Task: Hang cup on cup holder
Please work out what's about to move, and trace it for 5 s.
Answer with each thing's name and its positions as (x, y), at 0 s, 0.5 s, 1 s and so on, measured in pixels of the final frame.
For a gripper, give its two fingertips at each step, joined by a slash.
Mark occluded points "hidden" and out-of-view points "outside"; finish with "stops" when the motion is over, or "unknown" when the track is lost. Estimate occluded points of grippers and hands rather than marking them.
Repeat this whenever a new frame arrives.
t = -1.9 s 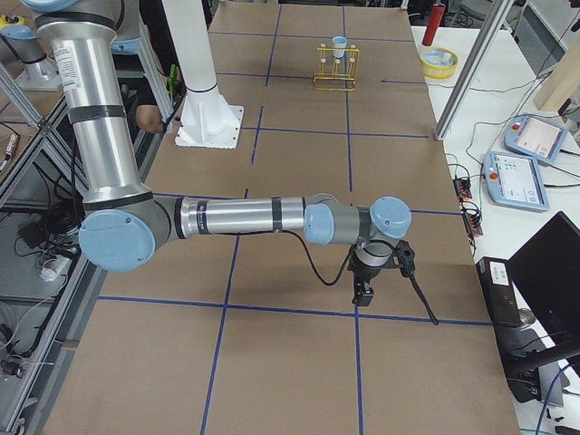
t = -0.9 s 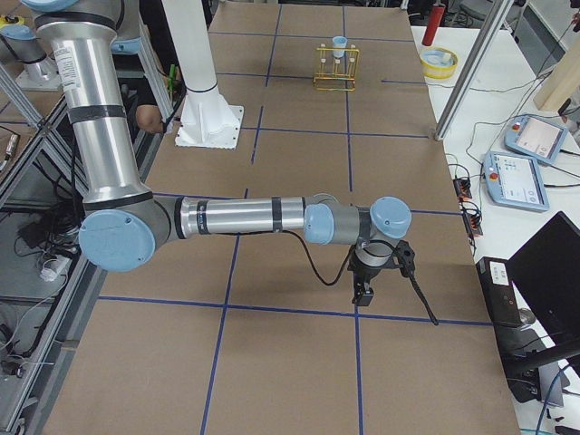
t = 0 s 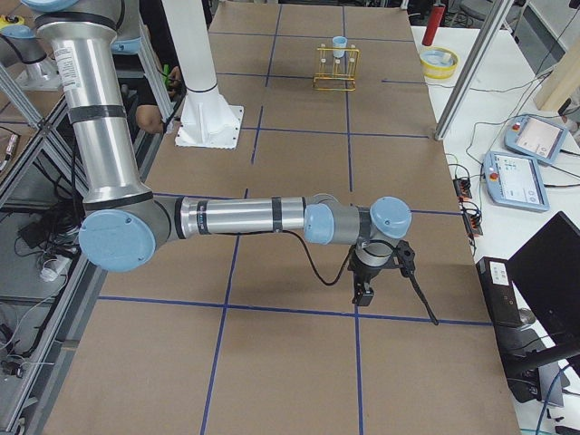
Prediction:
robot's left gripper: outside (330, 7)/(332, 16) (324, 22)/(327, 31) (325, 34)/(330, 41) (325, 37)/(331, 44) (326, 40)/(332, 47) (329, 42)/(335, 50) (332, 45)/(338, 52) (333, 45)/(340, 52) (333, 48)/(340, 56) (331, 52)/(338, 60)

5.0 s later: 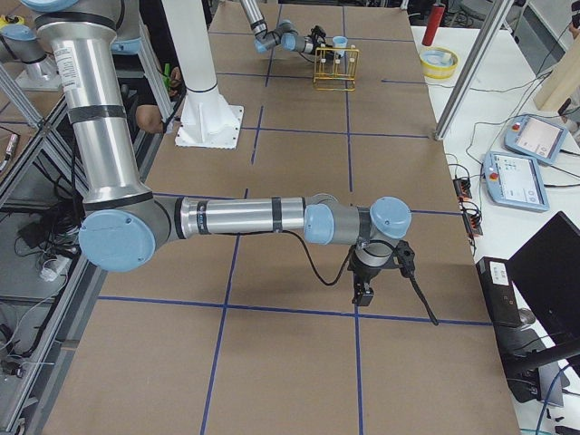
light blue cup: (339, 47) (339, 47) (339, 46) (339, 45) (340, 45) (341, 40) (344, 29) (345, 17) (345, 6) (343, 6) (340, 6)
robot's left gripper: (331, 52)/(338, 60) (331, 50)/(338, 58) (333, 48)/(340, 56) (333, 47)/(340, 55) (335, 47)/(341, 54) (339, 45)/(344, 50) (342, 34)/(347, 38) (339, 23)/(343, 26) (341, 15)/(346, 14) (342, 14)/(347, 5) (337, 19)/(343, 5)

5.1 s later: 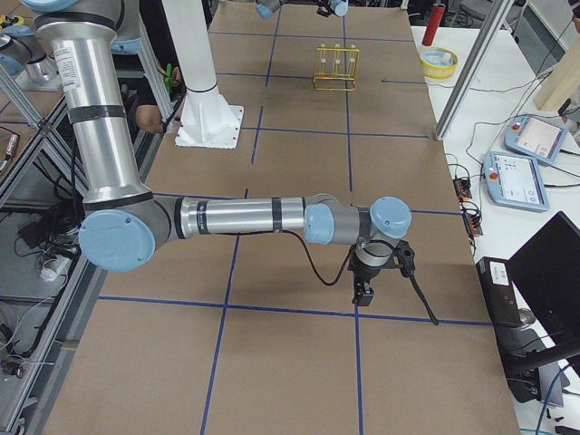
light blue cup: (339, 6) (334, 4) (330, 7) (325, 11) (324, 18) (324, 25) (324, 29) (325, 33) (324, 42) (322, 53) (324, 53)
robot's left gripper: (336, 19)/(343, 5) (334, 18)/(340, 4) (329, 19)/(333, 6) (325, 19)/(327, 8) (325, 22)/(325, 15) (325, 29)/(326, 22) (326, 36)/(327, 29) (326, 39)/(327, 32) (326, 40)/(326, 33) (325, 41)/(325, 31) (329, 36)/(330, 24)

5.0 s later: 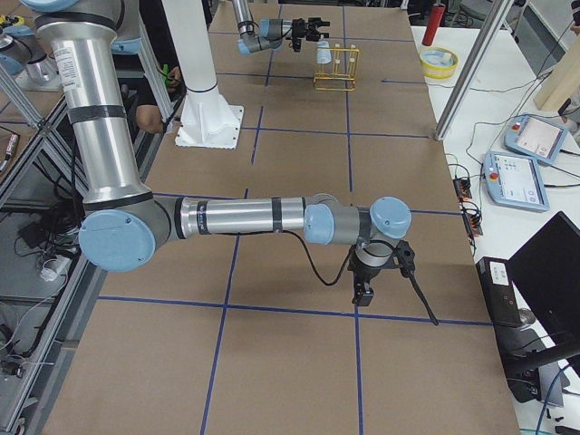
robot's left gripper: (329, 36)/(330, 24) (339, 28)/(343, 11) (343, 21)/(351, 2) (341, 17)/(353, 2) (340, 1)/outside outside outside outside outside stops

